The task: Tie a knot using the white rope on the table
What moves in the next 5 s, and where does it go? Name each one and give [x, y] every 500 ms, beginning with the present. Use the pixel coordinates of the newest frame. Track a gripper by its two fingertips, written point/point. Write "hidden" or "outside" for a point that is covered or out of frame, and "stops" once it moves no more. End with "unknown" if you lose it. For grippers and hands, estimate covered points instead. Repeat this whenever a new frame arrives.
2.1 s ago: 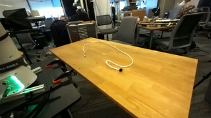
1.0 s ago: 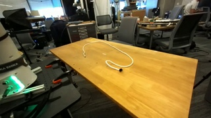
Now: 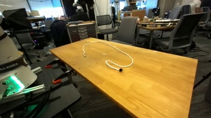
gripper: [93, 13]/[86, 13] [93, 26]/[87, 25] [96, 46]/[91, 41] [102, 49]/[96, 45] [105, 59]/[97, 56] [105, 59]/[97, 55] [108, 59]/[100, 55] [107, 60]/[99, 56] [114, 64]/[106, 61] [115, 69]/[111, 68] [103, 62]/[103, 62]

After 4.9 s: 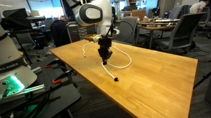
white rope: [109, 57] [101, 49] [88, 47] [86, 47] [85, 47] stops
gripper: [105, 65]/[105, 65] [89, 43]/[89, 43] [67, 37]/[67, 37] [53, 31]/[53, 31] [57, 29]/[56, 29] [66, 32]/[62, 32] [73, 35]/[65, 36] [70, 35]/[61, 36] [70, 30]/[59, 31] [80, 36]/[71, 37] [87, 43]/[78, 42]

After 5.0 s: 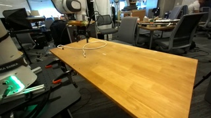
white rope: [84, 47] [84, 47] [84, 47] [84, 47] [84, 46] [84, 46] [84, 44] [85, 42] [85, 43] stops
gripper: [87, 43]/[78, 42] [89, 47]/[80, 48] [89, 54]/[80, 54] [90, 55]/[83, 55] [87, 55]/[86, 55] [84, 44]/[84, 44] [81, 28]/[80, 28] [87, 23]/[86, 24] [92, 23]/[91, 24] [91, 23]/[87, 26] [91, 24]/[85, 27]

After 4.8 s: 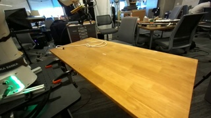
gripper: [91, 24]/[85, 27] [91, 24]/[85, 27] [89, 25]/[82, 27] [91, 26]/[83, 26] [102, 29]/[95, 30] [110, 34]/[104, 35] [109, 36]/[103, 36] [108, 43]/[102, 42] [106, 46]/[103, 46] [104, 46]/[104, 46] [103, 42]/[103, 42]

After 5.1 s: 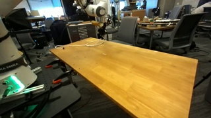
white rope: [85, 44] [84, 43] [84, 44] [84, 44] [84, 44] [84, 44] [85, 44] [88, 44] [96, 44] [103, 46] [108, 50]
gripper: [102, 39]/[102, 39] [95, 34]/[95, 34] [92, 40]/[92, 40] [100, 40]/[97, 39] [105, 38]/[100, 38] [107, 43]/[102, 42] [105, 44]/[103, 44] [107, 44]/[107, 44] [122, 36]/[122, 36] [133, 45]/[133, 44] [136, 53]/[136, 53]

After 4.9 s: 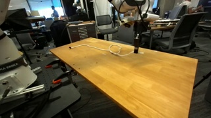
white rope: [108, 50] [107, 48] [106, 44] [108, 44] [107, 50] [111, 53] [114, 55] [115, 58] stops
gripper: [136, 54]/[136, 54] [132, 39]/[132, 39] [118, 15]/[119, 15] outside [110, 28]/[110, 28] [130, 39]/[130, 39] [145, 46]/[146, 46] [137, 51]/[140, 52] [127, 33]/[130, 35] [129, 34]/[130, 36] [134, 38]/[132, 39]

